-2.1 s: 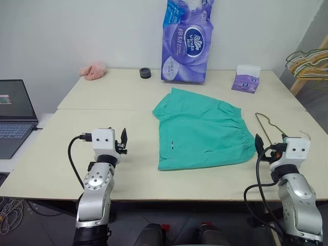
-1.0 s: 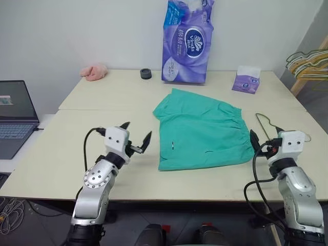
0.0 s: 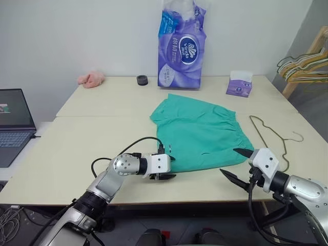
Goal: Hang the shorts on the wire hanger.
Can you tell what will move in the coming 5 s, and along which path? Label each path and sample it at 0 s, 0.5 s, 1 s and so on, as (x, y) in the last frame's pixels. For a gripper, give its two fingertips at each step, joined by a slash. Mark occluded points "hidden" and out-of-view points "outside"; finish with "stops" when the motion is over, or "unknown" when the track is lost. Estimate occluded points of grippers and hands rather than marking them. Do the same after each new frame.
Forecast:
green shorts: (198, 135) (195, 132) (193, 130) (188, 139) (182, 157) (184, 164) (185, 171) (185, 171) stops
olive wire hanger: (274, 140) (271, 138) (269, 137) (268, 137) (266, 136) (267, 136) (269, 137) (268, 136) (268, 135) (261, 132) (225, 121)
left gripper: (175, 159)/(177, 175) (169, 158)/(170, 162) (164, 154)/(166, 156) (157, 172)/(159, 175) (145, 211)/(145, 216) (153, 211)/(152, 224) (180, 168)/(182, 195) (182, 154)/(186, 181) (185, 141)/(190, 166) (183, 124)/(190, 148) (164, 107)/(175, 124)
right gripper: (219, 169)/(233, 149) (234, 165)/(239, 144) (235, 155)/(235, 143) (231, 159)/(230, 156) (231, 180)/(229, 177) (241, 186)/(236, 178) (266, 160)/(269, 140) (267, 160)/(269, 146) (268, 159)/(270, 152) (266, 155)/(267, 153) (248, 140)/(249, 137)

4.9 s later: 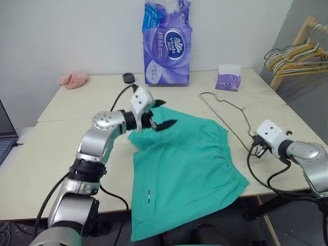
olive wire hanger: (234, 118) (192, 132) (184, 136) (183, 137) (186, 134) (196, 136) (200, 147) (200, 151) (199, 151) (215, 150) (252, 152)
left gripper: (166, 102)/(178, 120) (154, 126)/(161, 138) (161, 148)/(164, 161) (162, 156)/(164, 161) (165, 153)/(166, 156) (170, 150)/(171, 154) (170, 157)/(171, 161) (170, 160)/(170, 164) (170, 154)/(171, 164) (171, 143)/(173, 160) (168, 138)/(171, 154)
right gripper: (254, 141)/(255, 137) (225, 135)/(224, 133) (217, 136)/(216, 133) (216, 135)/(215, 132) (218, 142)/(219, 128) (223, 153)/(228, 134) (225, 165)/(228, 150) (224, 168)/(226, 160) (224, 169)/(225, 165) (237, 174)/(238, 171) (267, 185)/(269, 182)

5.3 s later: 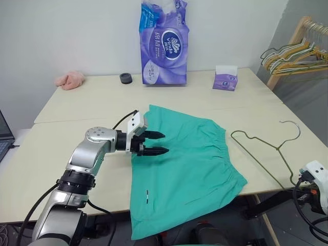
green shorts: (181, 171) (180, 171) (180, 171) (180, 171) (180, 171) (180, 171) (180, 171) (179, 170) (176, 164) (171, 168) (169, 169)
olive wire hanger: (274, 153) (261, 150) (247, 152) (255, 152) (262, 151) (256, 151) (247, 148) (234, 139) (219, 119) (196, 132) (186, 140)
left gripper: (166, 136)/(170, 150) (164, 134)/(168, 149) (163, 134)/(167, 147) (163, 134)/(167, 147) (164, 134)/(167, 148) (164, 134)/(168, 148) (164, 135)/(167, 149) (163, 135)/(167, 150) (156, 115)/(166, 130) (159, 114)/(160, 135) (164, 126)/(161, 146)
right gripper: (285, 192)/(287, 189) (273, 188)/(275, 186) (264, 187)/(265, 184) (270, 188)/(271, 186) (274, 189)/(275, 186) (269, 189)/(271, 187) (261, 184)/(262, 182) (245, 171)/(247, 168) (229, 149)/(230, 147) (217, 154)/(219, 152) (212, 155)/(213, 152)

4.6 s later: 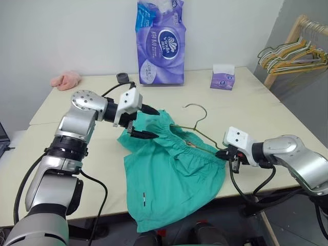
green shorts: (170, 169) (169, 169) (169, 169) (169, 170) (169, 170) (167, 171) (174, 169) (180, 167) (182, 169) (177, 168) (178, 168)
olive wire hanger: (192, 135) (184, 141) (182, 142) (184, 143) (182, 137) (181, 131) (179, 135) (175, 141) (175, 146) (175, 147) (176, 149)
left gripper: (160, 114)/(159, 136) (166, 129)/(161, 149) (159, 143)/(161, 146) (160, 146)/(163, 149) (160, 145)/(161, 147) (157, 141)/(159, 143) (154, 144)/(156, 146) (150, 149)/(152, 151) (148, 150)/(150, 152) (152, 147)/(154, 149) (155, 149)/(157, 151)
right gripper: (215, 155)/(216, 153) (212, 155)/(213, 152) (212, 154)/(213, 151) (238, 156)/(243, 138) (225, 162)/(236, 147) (209, 167)/(215, 163) (220, 161)/(222, 159) (229, 156)/(231, 154) (232, 159)/(234, 157) (212, 154)/(214, 151) (214, 167)/(220, 149)

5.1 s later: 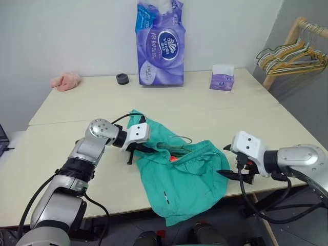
green shorts: (178, 169) (178, 169) (179, 169) (179, 169) (184, 172) (191, 175) (197, 176) (204, 175) (214, 175) (246, 167) (282, 155)
olive wire hanger: (176, 150) (176, 150) (180, 150) (183, 151) (188, 150) (194, 150) (197, 151) (206, 149) (233, 141) hidden hidden
left gripper: (155, 150)/(157, 152) (156, 151)/(158, 153) (157, 150)/(159, 152) (159, 150)/(161, 152) (159, 144)/(161, 150) (160, 135)/(160, 148) (156, 141)/(163, 153) (157, 141)/(159, 151) (177, 129)/(179, 142) (216, 121)/(220, 136) (253, 110)/(258, 128)
right gripper: (216, 171)/(223, 149) (209, 166)/(217, 147) (208, 166)/(212, 155) (207, 165)/(208, 162) (212, 166)/(213, 164) (218, 169)/(220, 166) (222, 170)/(224, 167) (231, 168)/(233, 166) (246, 172)/(248, 170) outside outside

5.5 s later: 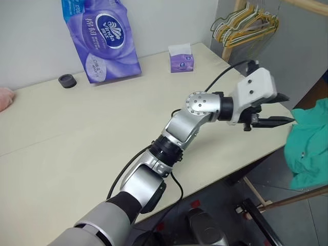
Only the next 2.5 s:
green shorts: (318, 143) (319, 153) (318, 163) (321, 165) (320, 166) hidden
left gripper: (290, 99)/(296, 120) (304, 98)/(308, 120) (314, 98)/(315, 122) (308, 101)/(308, 124) (263, 100)/(266, 119) (170, 100)/(181, 107)

